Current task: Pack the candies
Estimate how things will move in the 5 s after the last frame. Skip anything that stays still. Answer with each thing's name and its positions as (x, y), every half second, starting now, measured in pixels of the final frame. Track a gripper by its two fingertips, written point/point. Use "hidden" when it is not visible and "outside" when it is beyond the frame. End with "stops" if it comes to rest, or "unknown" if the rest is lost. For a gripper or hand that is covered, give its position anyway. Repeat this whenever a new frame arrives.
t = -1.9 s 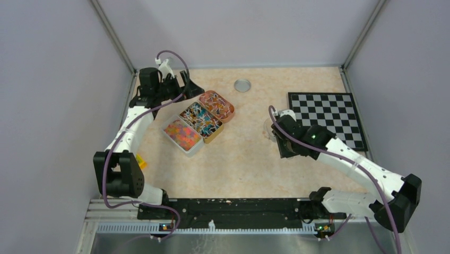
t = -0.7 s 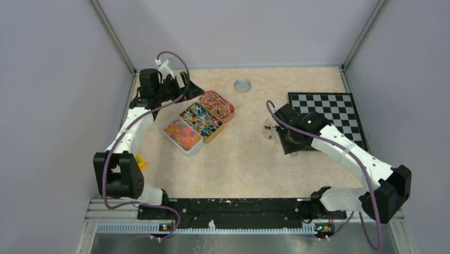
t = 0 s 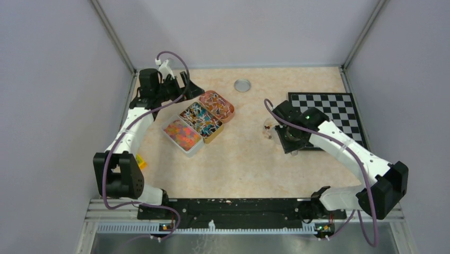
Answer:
clear plastic scoop: (281, 137) (280, 135) (271, 132) (246, 125) (225, 118) (217, 121) (214, 125) (209, 125) (206, 124) (202, 123) (201, 122)
robot's left gripper: (191, 94)/(204, 91) (191, 93)/(203, 90) (189, 93)/(202, 90) (180, 97)/(190, 90) (177, 96)/(181, 92) (175, 104)/(177, 103) (177, 107)/(179, 105) (179, 108)/(180, 107) stops
robot's right gripper: (287, 151)/(292, 149) (286, 145)/(291, 143) (281, 144)/(285, 142) (256, 137)/(260, 134) (231, 128)/(235, 125) (222, 129)/(226, 126) (222, 133)/(225, 130) (218, 134)/(222, 131) (215, 132)/(218, 128) stops

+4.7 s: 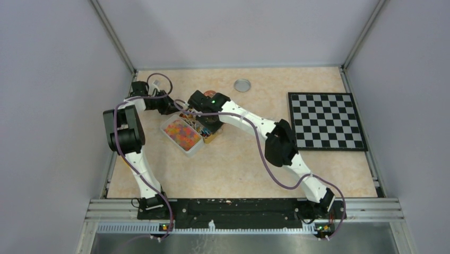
clear plastic scoop: (201, 122) (200, 122) (199, 121) (200, 120) (201, 119) (202, 107) (238, 102) (272, 117) (278, 134) (281, 137) (283, 138)
robot's left gripper: (181, 109)/(182, 107) (181, 109)/(182, 107) (181, 109)/(182, 107) (181, 108)/(182, 107) (180, 109)/(181, 106) (177, 105)/(179, 102) (173, 99)/(177, 95) (184, 97)/(195, 90) (194, 104)/(206, 101) stops
robot's right gripper: (214, 133)/(217, 129) (212, 132)/(215, 129) (211, 132)/(214, 129) (214, 133)/(217, 130) (213, 131)/(216, 128) (216, 124)/(220, 121) (247, 120)/(251, 118) (281, 134)/(286, 133) (284, 146)/(289, 145) (286, 152)/(291, 150) (291, 153)/(296, 151)

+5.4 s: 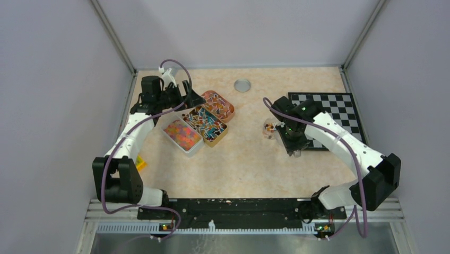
clear plastic scoop: (283, 138) (281, 135) (261, 122) (244, 116) (233, 114) (231, 112) (229, 112) (219, 119) (217, 125) (213, 126) (206, 123)
robot's left gripper: (193, 104)/(205, 100) (193, 106)/(205, 103) (204, 111)/(212, 108) (216, 103)/(222, 106) (211, 104)/(219, 104) (209, 108)/(217, 107) (177, 99)/(193, 95) (172, 101)/(181, 96) (181, 103)/(186, 101) (185, 107)/(188, 105) (186, 108)/(189, 106)
robot's right gripper: (291, 153)/(296, 152) (289, 146)/(294, 145) (271, 137)/(276, 135) (249, 132)/(253, 129) (245, 128)/(248, 124) (244, 121)/(247, 117) (239, 117)/(243, 114) (227, 125)/(230, 121) (227, 130)/(230, 126) (223, 129)/(225, 125) (221, 131)/(223, 127)

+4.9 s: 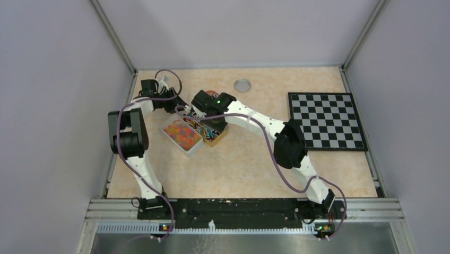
clear plastic scoop: (207, 123) (204, 122) (203, 121) (205, 121) (208, 121) (212, 121) (220, 123) (228, 116) (260, 112) (278, 124) (279, 133)
robot's left gripper: (186, 108)/(188, 106) (186, 109)/(189, 107) (187, 109)/(190, 107) (187, 109)/(190, 107) (187, 108)/(190, 105) (183, 105)/(188, 101) (177, 95)/(187, 90) (185, 92)/(198, 89) (193, 108)/(207, 108) (196, 112)/(210, 114) (196, 114)/(210, 116)
robot's right gripper: (221, 130)/(223, 126) (222, 133)/(225, 130) (220, 133)/(223, 130) (223, 136)/(226, 132) (225, 136)/(228, 133) (225, 132)/(228, 128) (229, 133)/(232, 130) (240, 133)/(243, 130) (266, 130)/(270, 128) (285, 143)/(290, 142) (284, 148)/(289, 147)

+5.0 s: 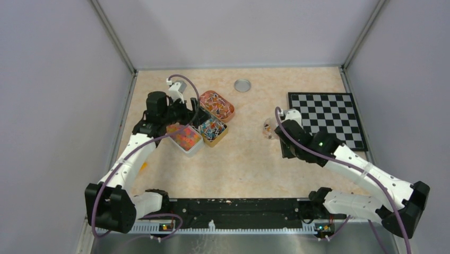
clear plastic scoop: (279, 133) (278, 135) (280, 136) (281, 135) (281, 135) (274, 133) (248, 130) (231, 124) (229, 123) (224, 121) (218, 120)
robot's left gripper: (196, 114)/(210, 116) (196, 114)/(210, 116) (196, 114)/(210, 117) (196, 115)/(210, 117) (195, 116)/(210, 118) (193, 117)/(208, 118) (202, 115)/(214, 117) (203, 113)/(214, 115) (207, 114)/(214, 113) (208, 118)/(213, 117) (192, 115)/(206, 111)
robot's right gripper: (284, 149)/(289, 148) (285, 150)/(290, 149) (287, 150)/(292, 149) (287, 149)/(292, 147) (288, 148)/(292, 147) (283, 144)/(288, 143) (258, 145)/(262, 142) (243, 140)/(246, 137) (239, 131)/(242, 128) (239, 130)/(243, 126) (232, 130)/(236, 126)

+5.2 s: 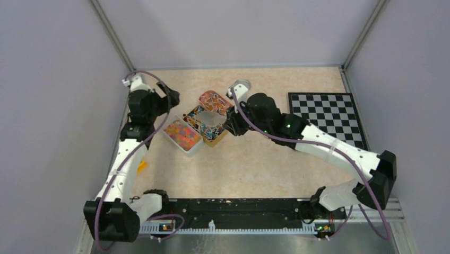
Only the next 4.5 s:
clear plastic scoop: (215, 119) (200, 130) (193, 132) (188, 132) (186, 131) (181, 131) (179, 131) (180, 131) (182, 132) (188, 136)
robot's left gripper: (161, 102)/(177, 93) (148, 108)/(156, 99) (158, 115)/(160, 113) (161, 119)/(162, 117) stops
robot's right gripper: (223, 125)/(226, 122) (205, 133)/(209, 130) (194, 137)/(198, 134) (198, 140)/(202, 136) (196, 139)/(199, 135) (194, 140)/(197, 137) (197, 146)/(200, 142) (199, 147)/(202, 144) stops

